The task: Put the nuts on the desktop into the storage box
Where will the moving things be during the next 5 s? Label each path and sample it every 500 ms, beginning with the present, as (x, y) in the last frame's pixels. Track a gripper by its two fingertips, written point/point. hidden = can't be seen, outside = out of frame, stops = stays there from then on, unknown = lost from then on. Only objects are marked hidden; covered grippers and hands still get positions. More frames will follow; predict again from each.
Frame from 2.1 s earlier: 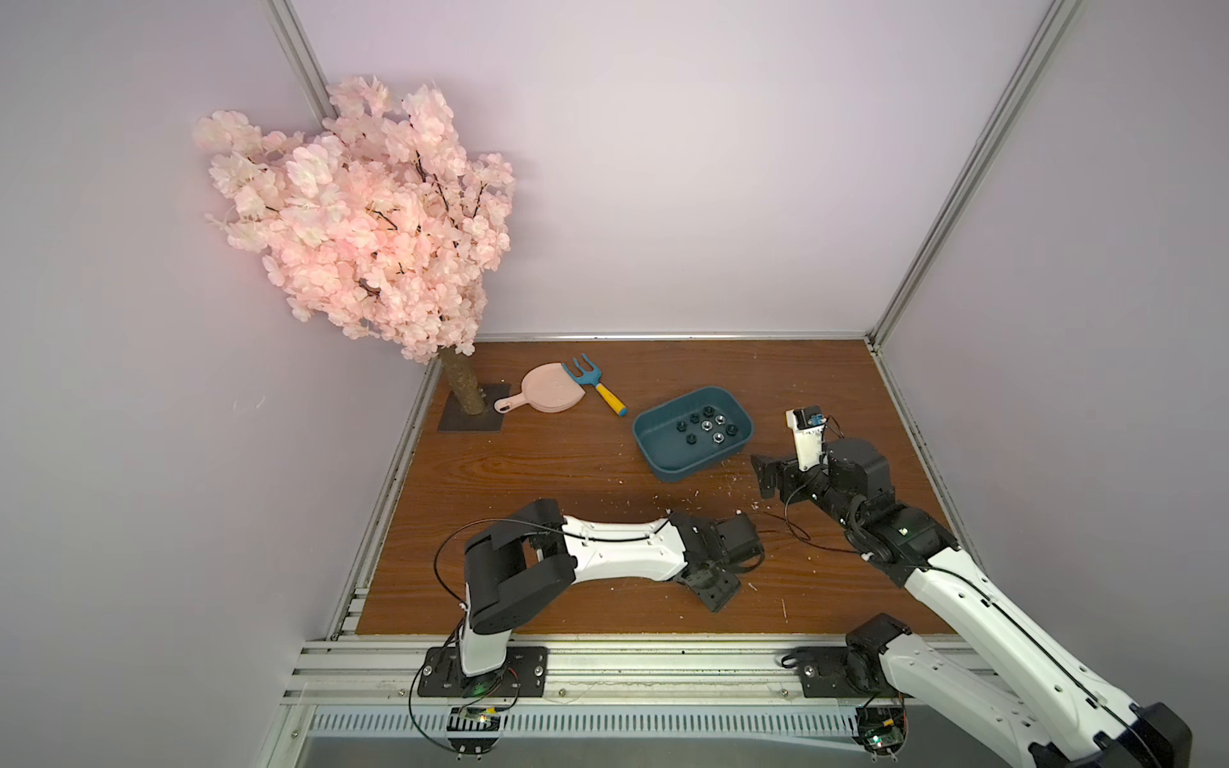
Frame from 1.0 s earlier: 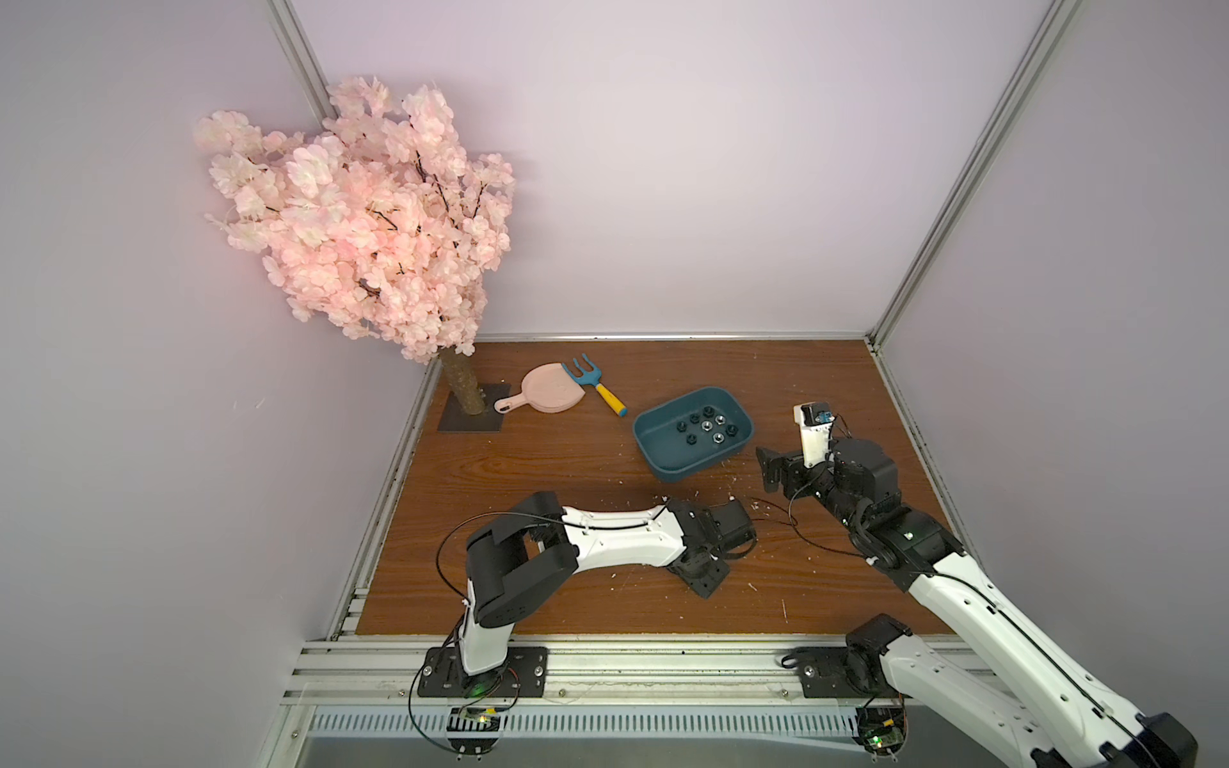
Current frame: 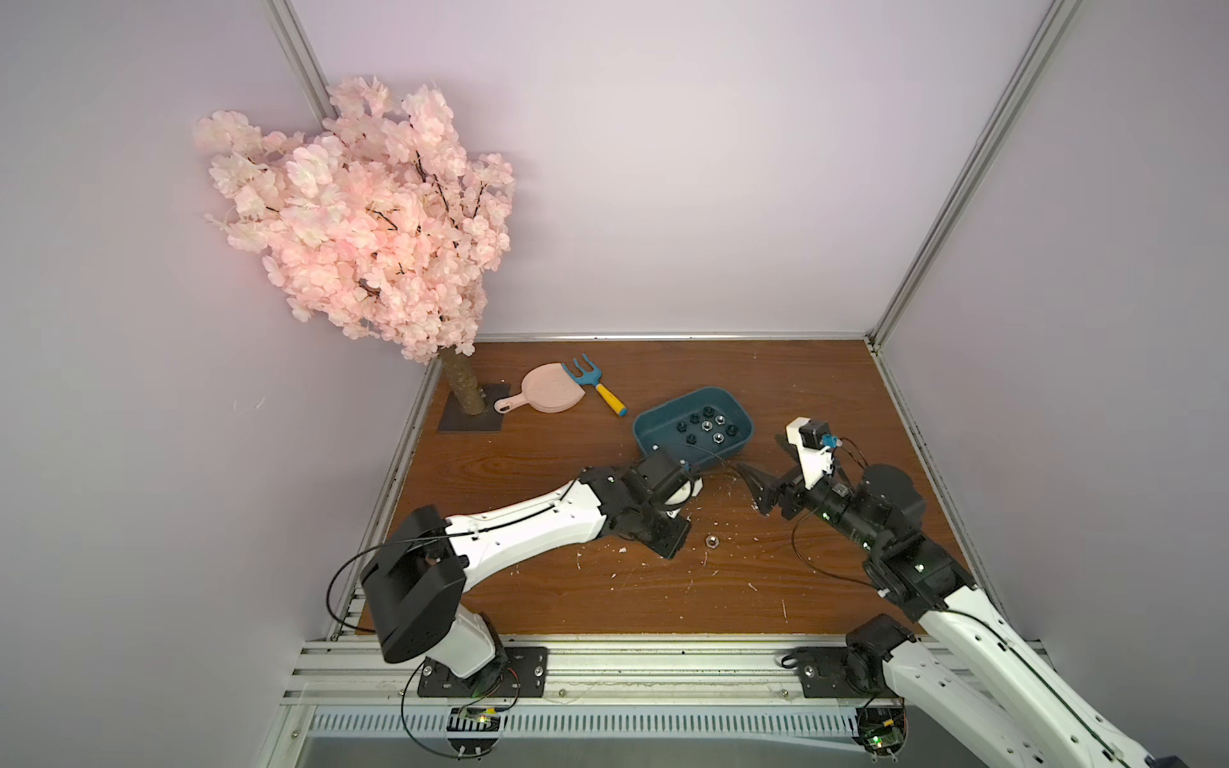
left gripper: (680, 540)/(674, 547) (684, 515)/(680, 522) (687, 514)/(683, 522) (684, 509)/(680, 519) (679, 501)/(675, 510) (674, 493)/(670, 500) (667, 481)/(665, 488) (625, 471)/(620, 486) (615, 475)/(609, 494) stops
right gripper: (757, 505)/(737, 467) (711, 508)/(739, 465) (680, 538)/(701, 497) (674, 522)/(688, 501) (673, 511)/(684, 496) (673, 501)/(681, 491) (685, 494)/(691, 487) (682, 454)/(690, 447) (659, 442)/(667, 436) (659, 437)/(667, 431) (665, 439)/(676, 430)

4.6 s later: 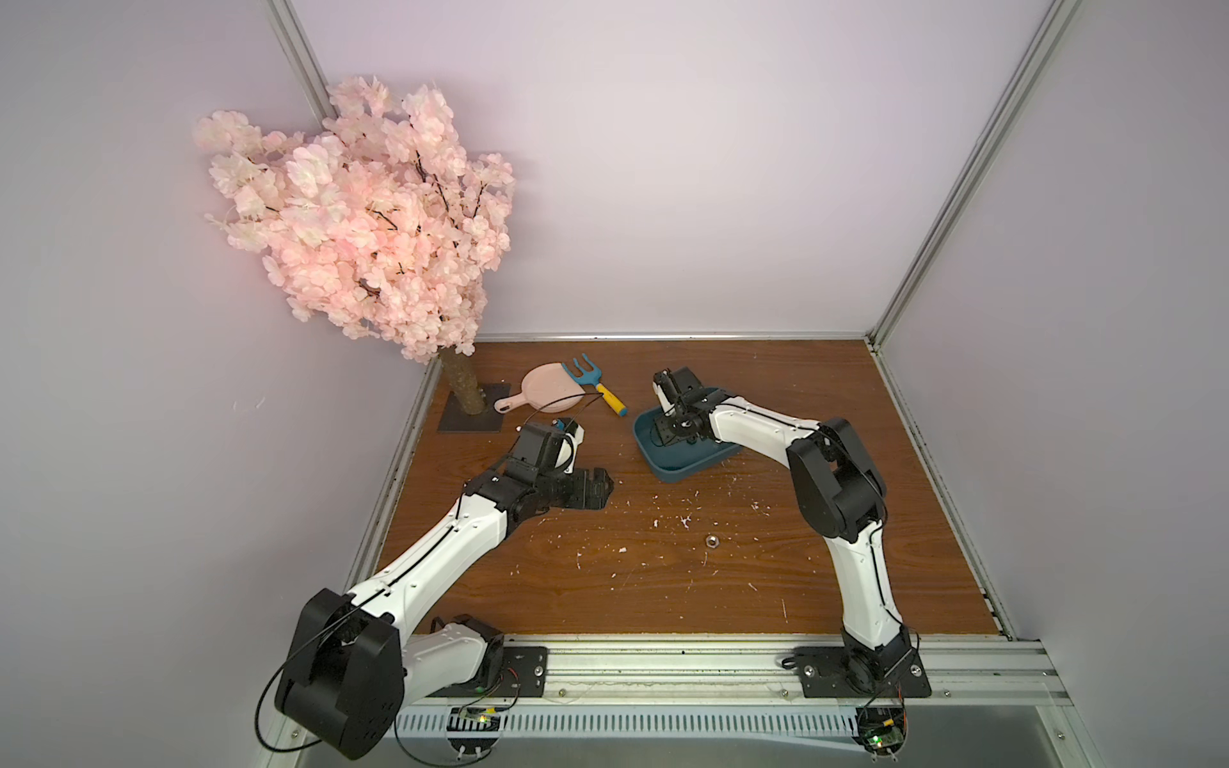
left gripper: (613, 478)/(607, 497) (616, 480)/(611, 497) (623, 486)/(610, 511) (630, 492)/(609, 525) (637, 500)/(608, 537) stops
right gripper: (661, 436)/(668, 430) (666, 440)/(678, 430) (680, 473)/(693, 463) (694, 506)/(708, 497) (699, 537)/(714, 528) (704, 547)/(718, 538) (707, 547)/(718, 538) (705, 545)/(714, 538) (703, 543)/(710, 538) (697, 537)/(705, 531) (696, 512)/(703, 506)

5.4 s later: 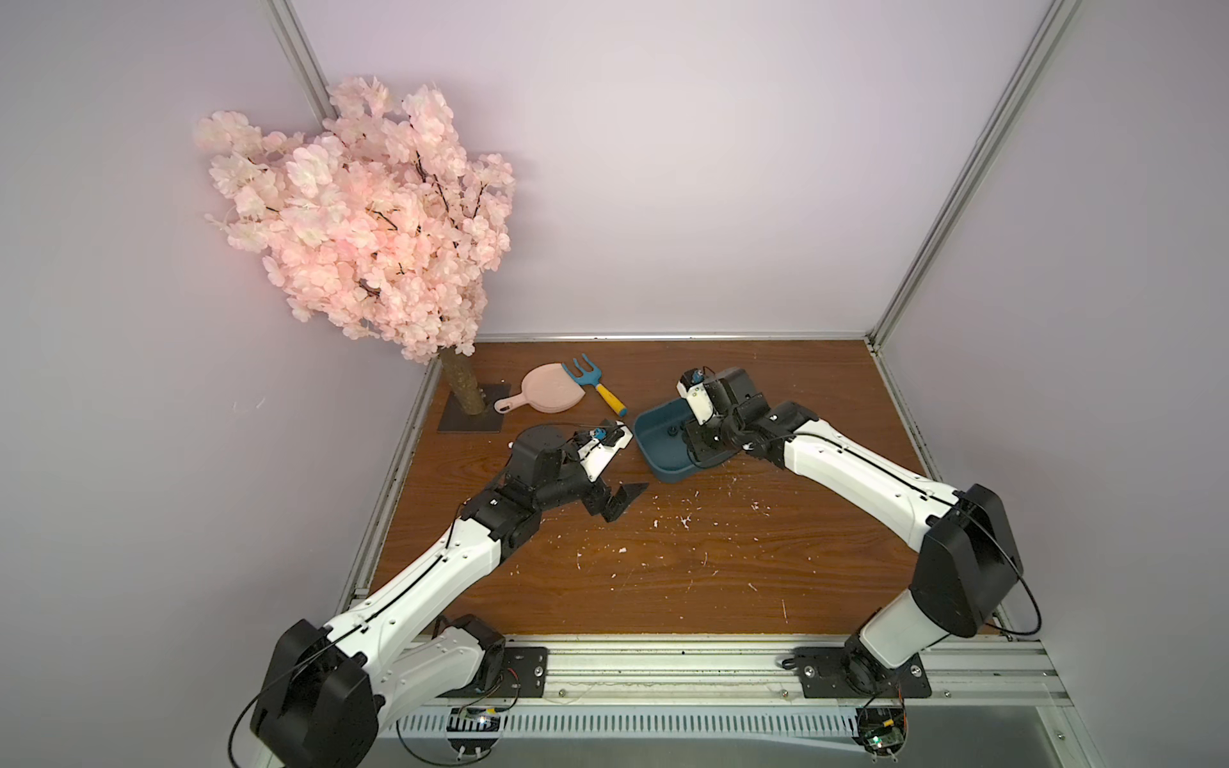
left gripper: (645, 484)/(613, 520) (645, 476)/(615, 508) (639, 467)/(615, 500) (628, 456)/(611, 491) (604, 435)/(599, 470) (528, 446)/(562, 464) (483, 448)/(540, 456) (479, 445)/(537, 452) stops
right gripper: (689, 455)/(697, 449) (667, 446)/(675, 440) (655, 444)/(664, 437) (658, 446)/(665, 434) (685, 447)/(678, 428) (767, 449)/(789, 453) (816, 456)/(864, 468) (799, 451)/(856, 453) (793, 445)/(851, 445) stops

